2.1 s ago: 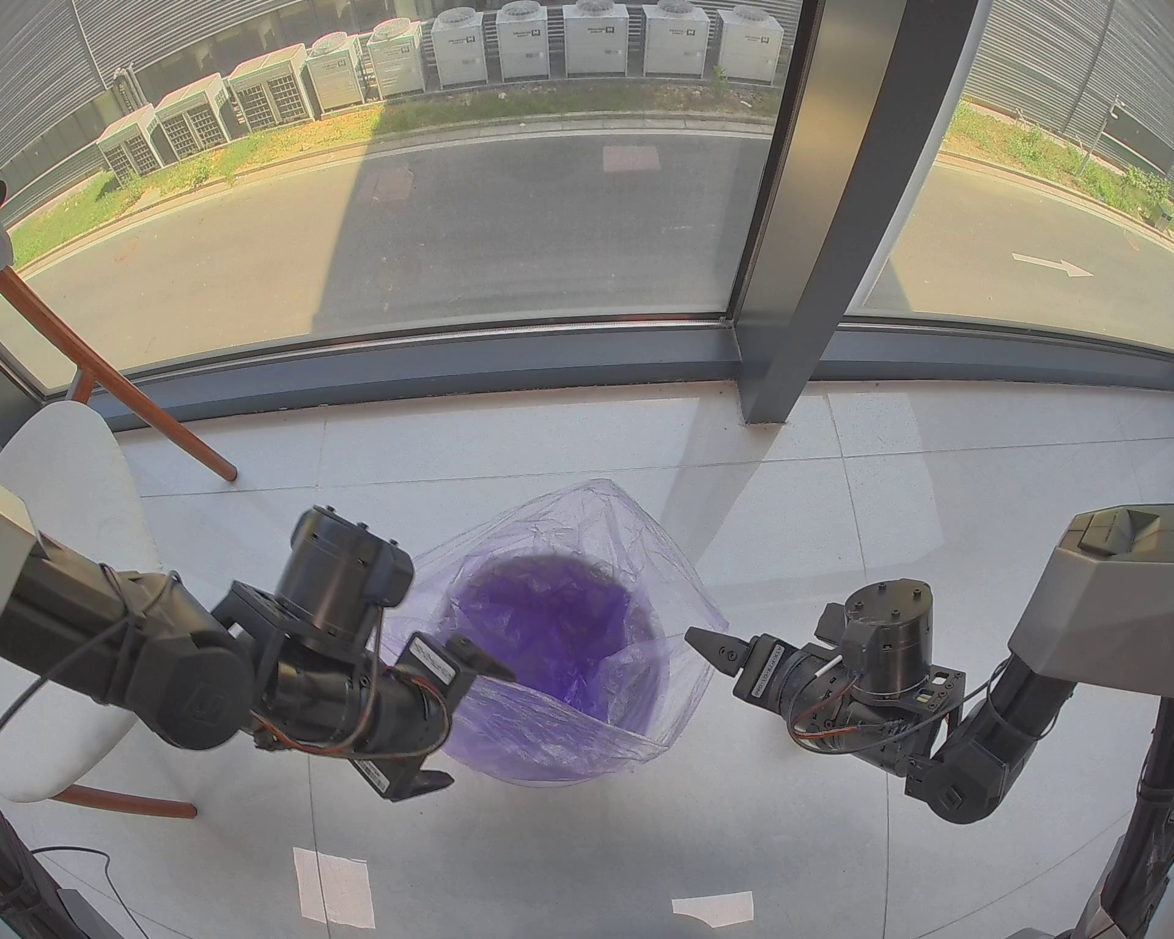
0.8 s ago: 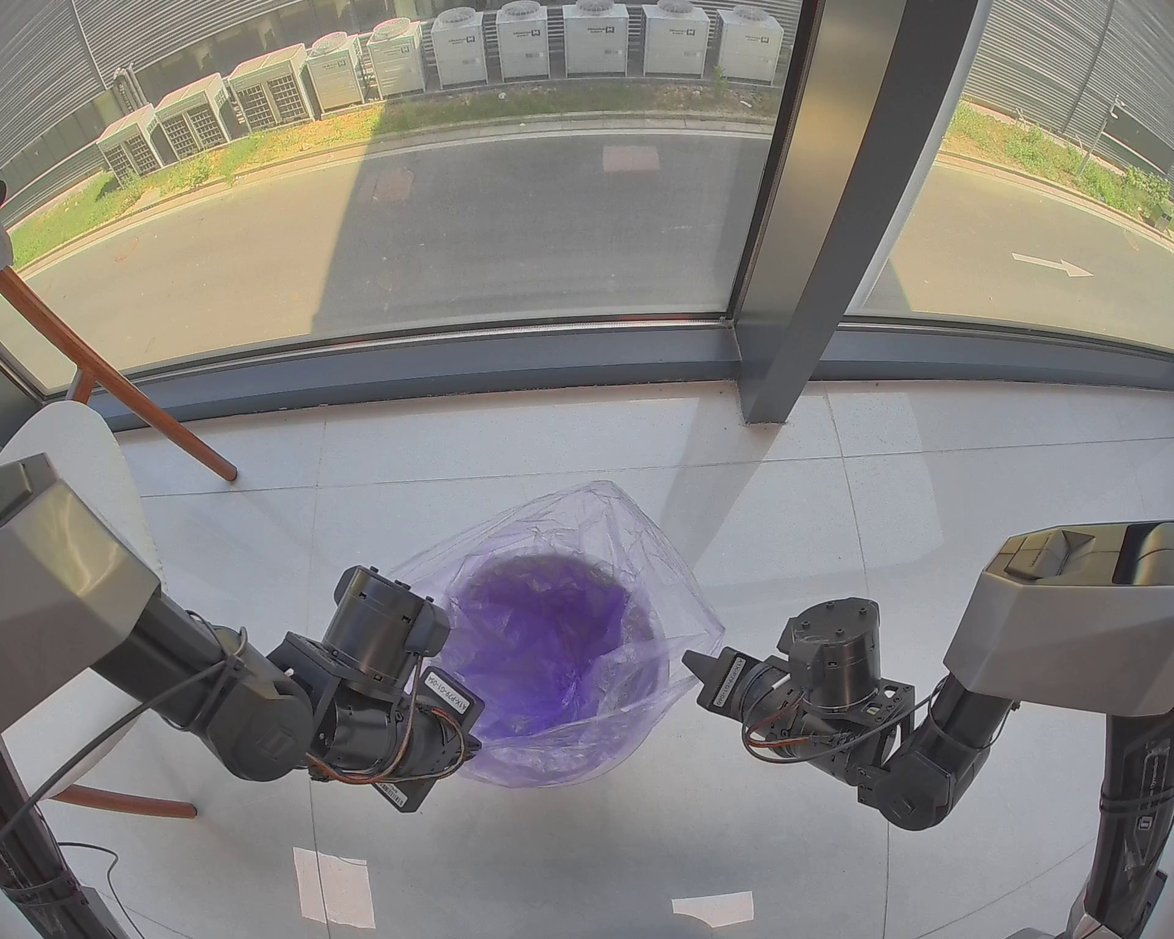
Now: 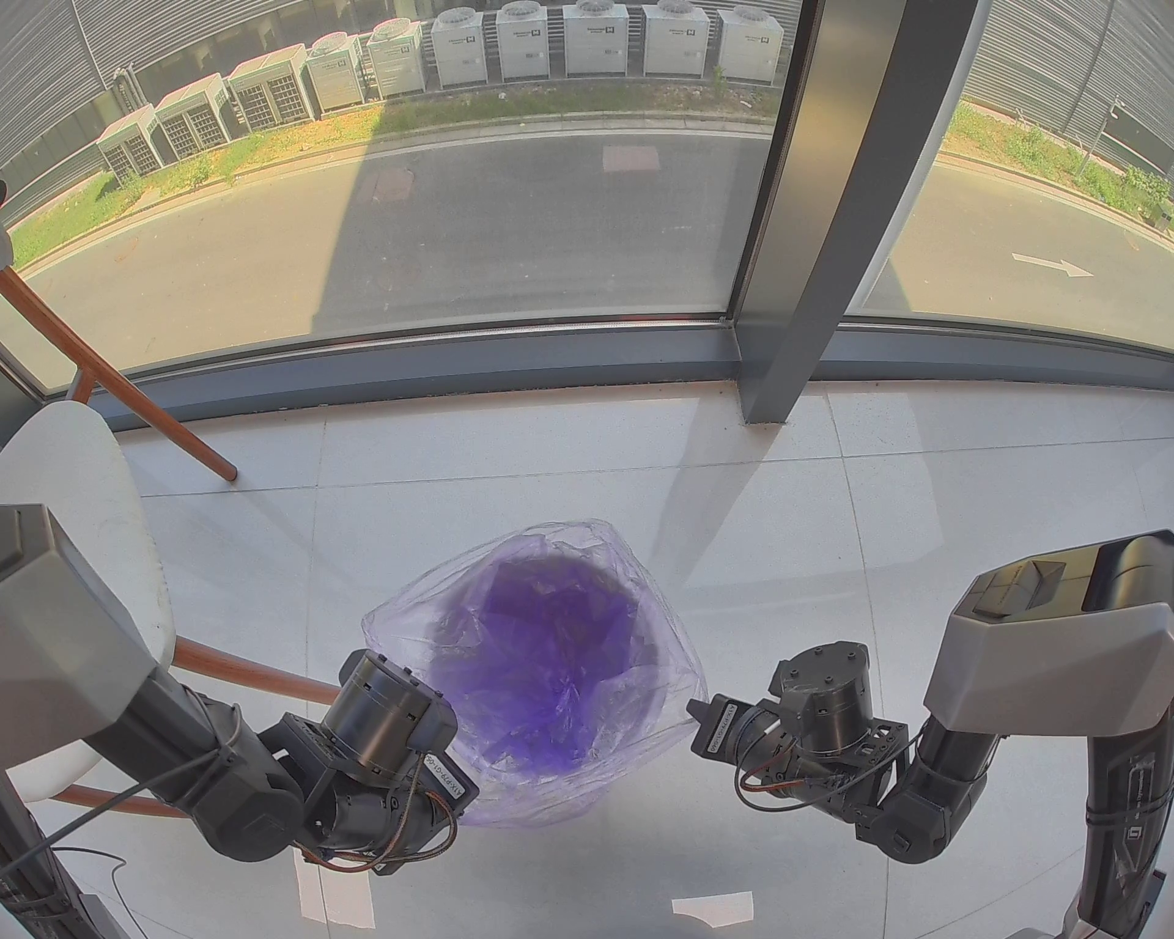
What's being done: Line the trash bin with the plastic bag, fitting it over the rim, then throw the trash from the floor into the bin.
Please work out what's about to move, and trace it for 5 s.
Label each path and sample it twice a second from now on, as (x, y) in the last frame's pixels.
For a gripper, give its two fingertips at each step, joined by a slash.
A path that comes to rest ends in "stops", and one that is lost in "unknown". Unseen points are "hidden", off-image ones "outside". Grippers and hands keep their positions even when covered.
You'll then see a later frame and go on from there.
robot's left gripper: (451, 814)/(454, 811) (446, 818)/(450, 816) (423, 789)/(427, 787) (390, 831)/(462, 775) (372, 745)/(448, 686) (341, 695)/(421, 663) (370, 673)/(374, 671) (349, 656)/(353, 654) (332, 680)/(383, 659) (316, 617)/(377, 576) (350, 556)/(393, 492)
robot's right gripper: (692, 706)/(695, 707) (719, 709)/(722, 710) (718, 682)/(722, 684) (687, 675)/(756, 697) (699, 661)/(769, 685) (699, 653)/(769, 677) (704, 653)/(774, 679) (706, 660)/(775, 685) (708, 660)/(778, 685) (715, 657)/(783, 683) (783, 623)/(852, 641)

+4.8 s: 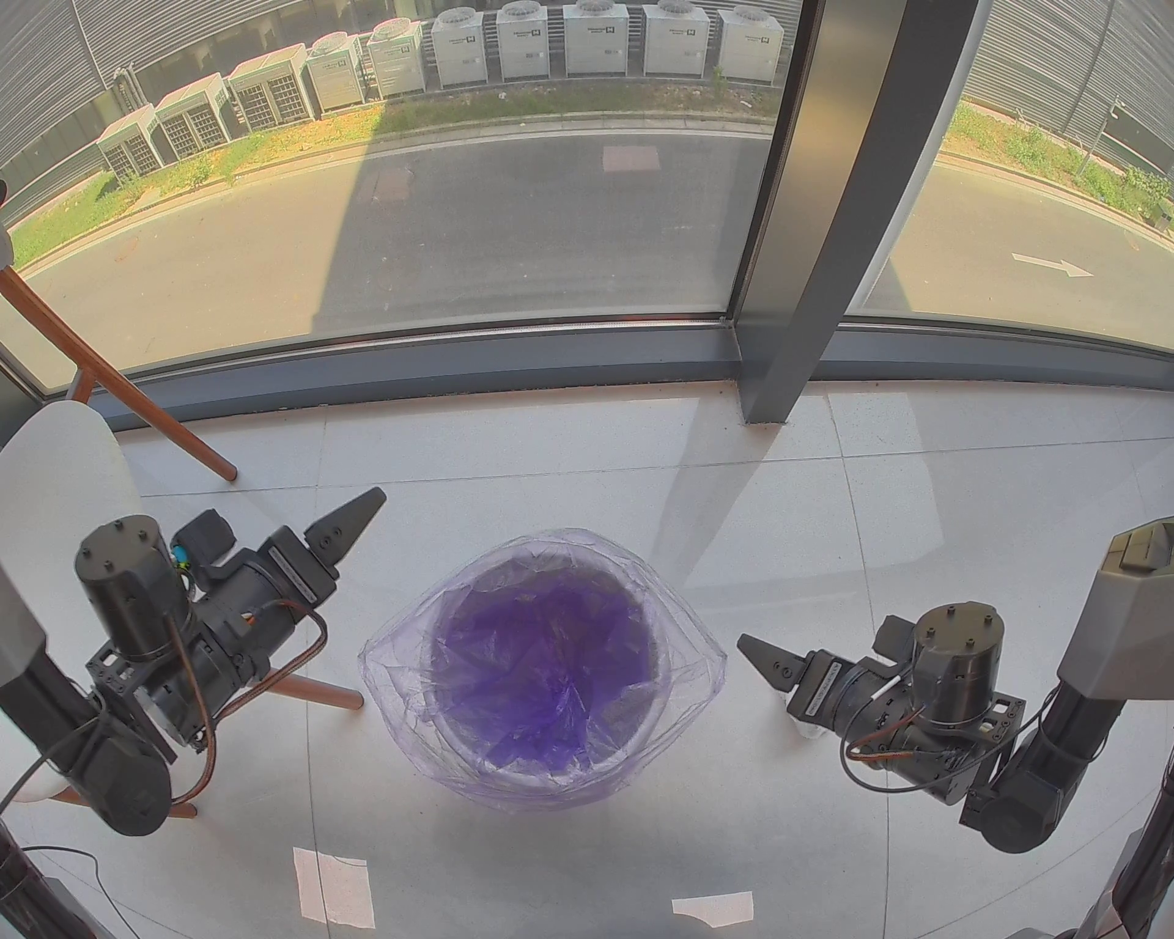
purple plastic bag: (545, 669) (539, 669) (488, 667) (469, 653) (471, 601) (471, 572) stops
crumpled white trash: (805, 701) (802, 701) (766, 699) (752, 694) (751, 657) (748, 635) (748, 635) (761, 577) (718, 474) (574, 444) (468, 489)
robot's left gripper: (319, 548)/(374, 497) (393, 639)/(440, 607) (365, 644)/(414, 637) (336, 644)/(371, 641) (319, 661)/(366, 687) (292, 630)/(345, 659) (274, 605)/(326, 624) (237, 558)/(284, 557) (171, 452)/(209, 437) (118, 329)/(157, 280) (112, 337)/(155, 289)
robot's right gripper: (743, 643)/(811, 670) (852, 657)/(919, 632) (832, 643)/(896, 625) (748, 615)/(813, 599) (722, 594)/(787, 582) (721, 604)/(786, 593) (734, 618)/(780, 611) (768, 577)/(773, 577) (749, 425)/(754, 427) (607, 371)/(612, 372) (472, 492)/(478, 490)

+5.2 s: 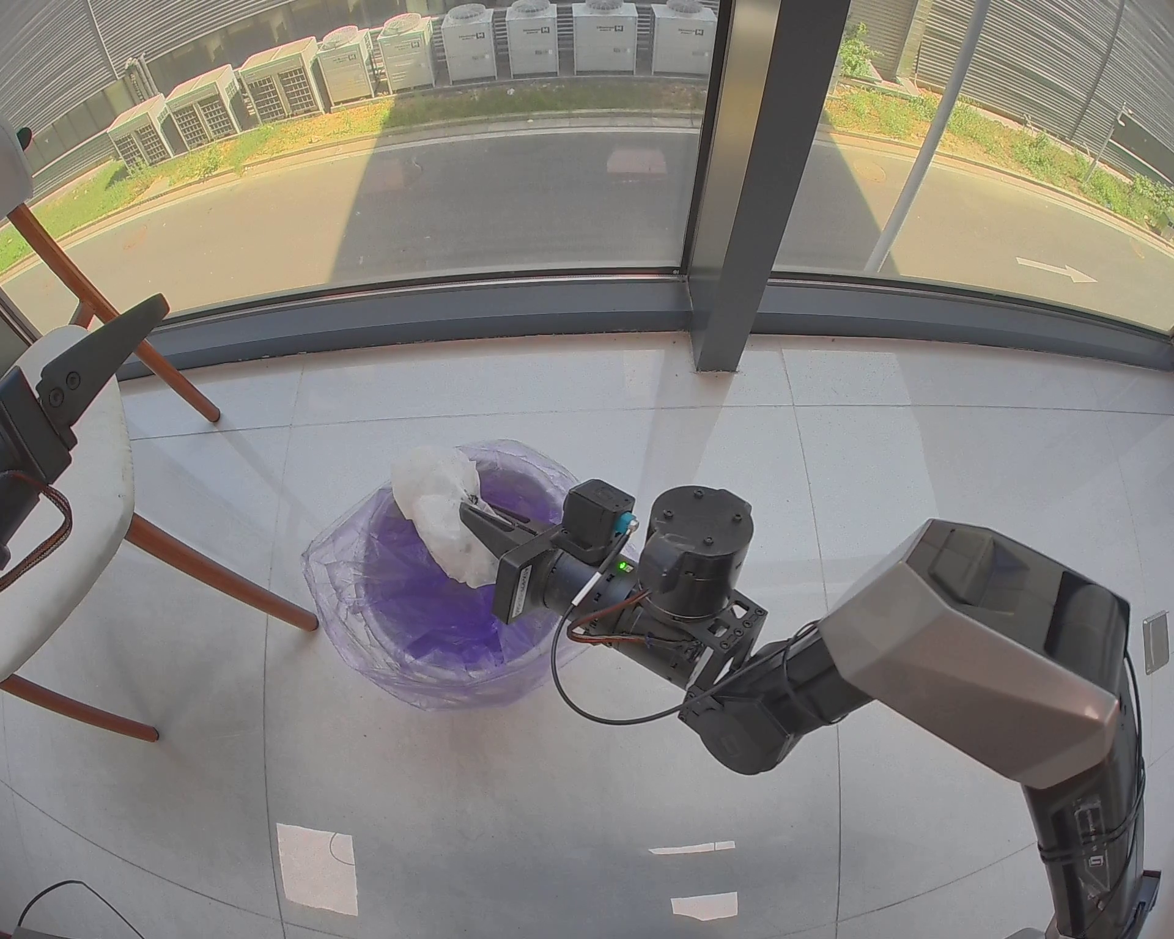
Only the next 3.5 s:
crumpled white trash: (446, 514) (448, 521) (472, 565) (477, 584) stops
robot's left gripper: (114, 350)/(159, 303) (116, 357)/(161, 312) (116, 360)/(161, 315) (108, 367)/(152, 322) (56, 442)/(92, 411) (62, 657)/(117, 705) (60, 772)/(145, 812) (55, 789)/(141, 832)
robot's right gripper: (466, 508)/(472, 506) (466, 521)/(471, 518) (455, 521)/(504, 496) (469, 379)/(563, 351) (827, 253)/(904, 266) (1069, 500)/(1122, 483) (1087, 776)/(1148, 725) (1098, 791)/(1164, 743)

